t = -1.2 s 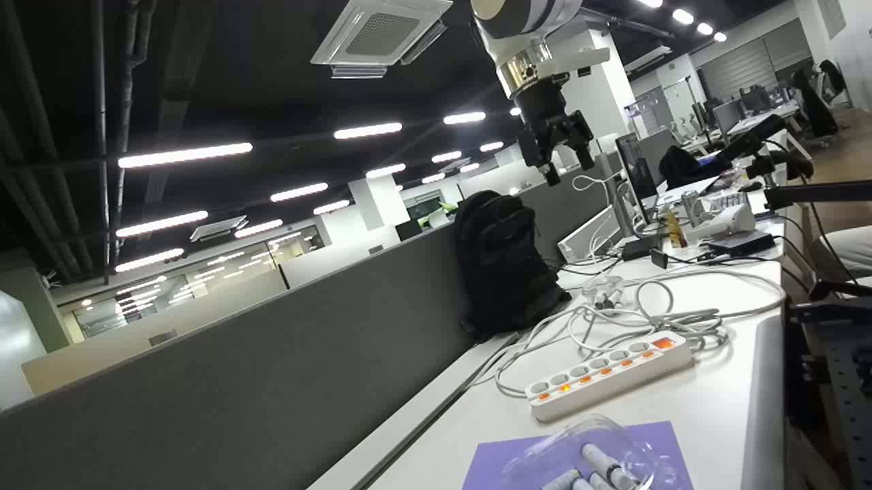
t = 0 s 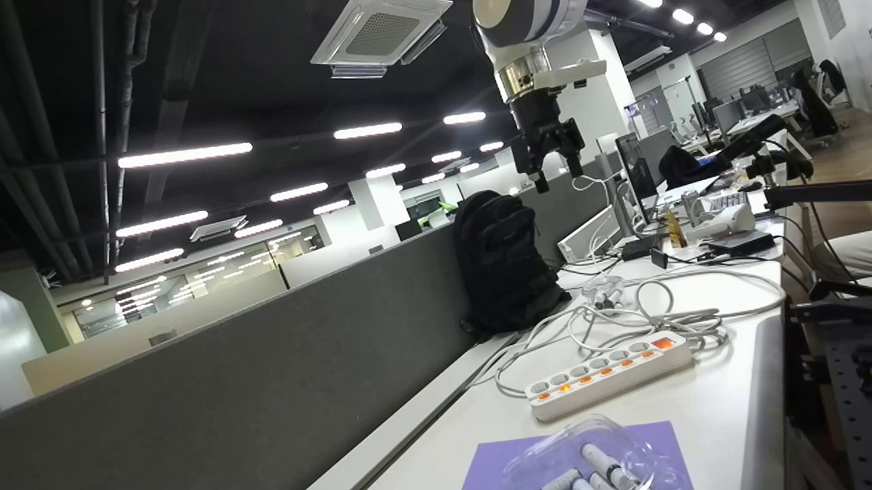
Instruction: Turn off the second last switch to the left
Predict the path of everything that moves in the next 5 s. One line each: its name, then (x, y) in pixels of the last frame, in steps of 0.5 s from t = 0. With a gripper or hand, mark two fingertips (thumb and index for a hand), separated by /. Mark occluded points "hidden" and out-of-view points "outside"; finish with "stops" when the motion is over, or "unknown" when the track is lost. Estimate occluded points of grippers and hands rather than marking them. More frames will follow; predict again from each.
human hand: outside outside outside (862, 163)/(867, 171) outside (858, 117)/(854, 128) (862, 125)/(858, 136) (859, 131)/(856, 142) (854, 139)/(851, 150) (850, 145)/(847, 157) (852, 147)/(849, 159)
gripper: (575, 177)/(545, 192) (557, 233)/(528, 250) (557, 292)/(534, 310) (553, 335)/(544, 341) (545, 350)/(545, 350) (550, 353)/(550, 353) (560, 372)/(559, 373) (570, 381)/(570, 381) stops

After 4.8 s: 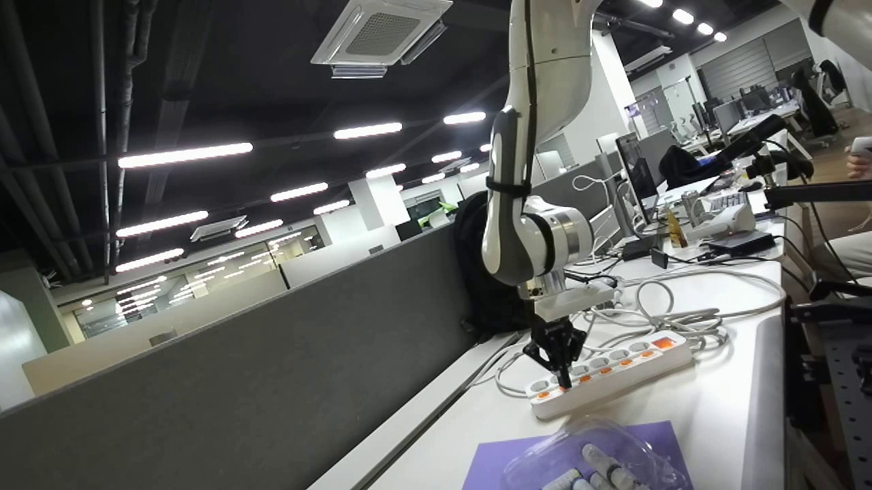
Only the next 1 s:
gripper: (565, 384)/(565, 384) (570, 385)/(570, 386) (584, 379)/(584, 379)

